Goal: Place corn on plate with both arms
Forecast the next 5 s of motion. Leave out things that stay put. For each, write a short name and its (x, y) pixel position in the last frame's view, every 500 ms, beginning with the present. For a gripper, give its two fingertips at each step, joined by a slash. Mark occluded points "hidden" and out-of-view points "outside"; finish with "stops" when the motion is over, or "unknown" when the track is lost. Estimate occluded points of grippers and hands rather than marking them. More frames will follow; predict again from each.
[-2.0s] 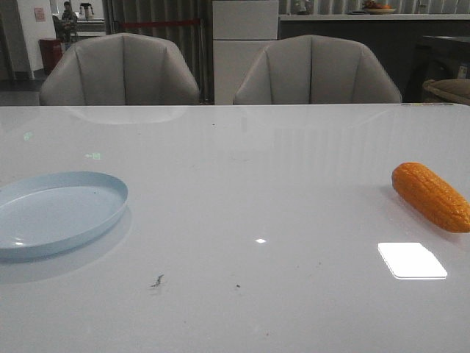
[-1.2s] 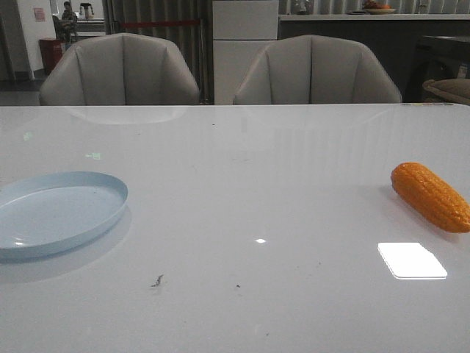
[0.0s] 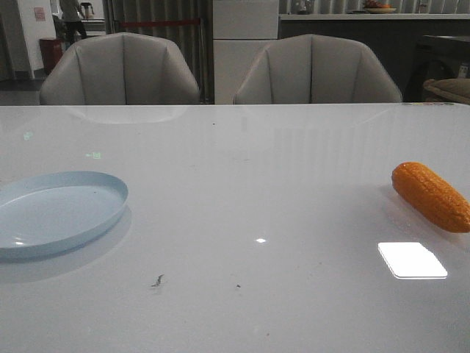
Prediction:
light blue plate: (48, 215) (48, 215) (48, 215) (48, 215) (65, 188) (93, 143) (170, 101) (233, 205) (237, 220) stops
robot's left gripper: outside outside outside outside outside/(3, 189) outside/(3, 168) (107, 75)/(115, 70) (182, 166)/(191, 163) (179, 160)/(203, 154) outside outside

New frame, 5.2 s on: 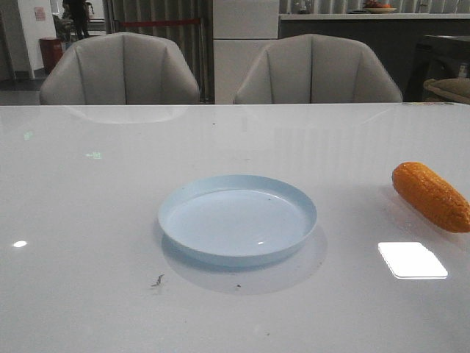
orange corn cob: (433, 197) (433, 197) (433, 197) (338, 188) (243, 178) (245, 207) stops
robot's right gripper: outside (417, 126)/(469, 125) (416, 192)/(452, 191) (344, 110)/(375, 107) (213, 167)/(244, 159) (217, 206)/(248, 196) (224, 154)/(262, 147) outside outside stops

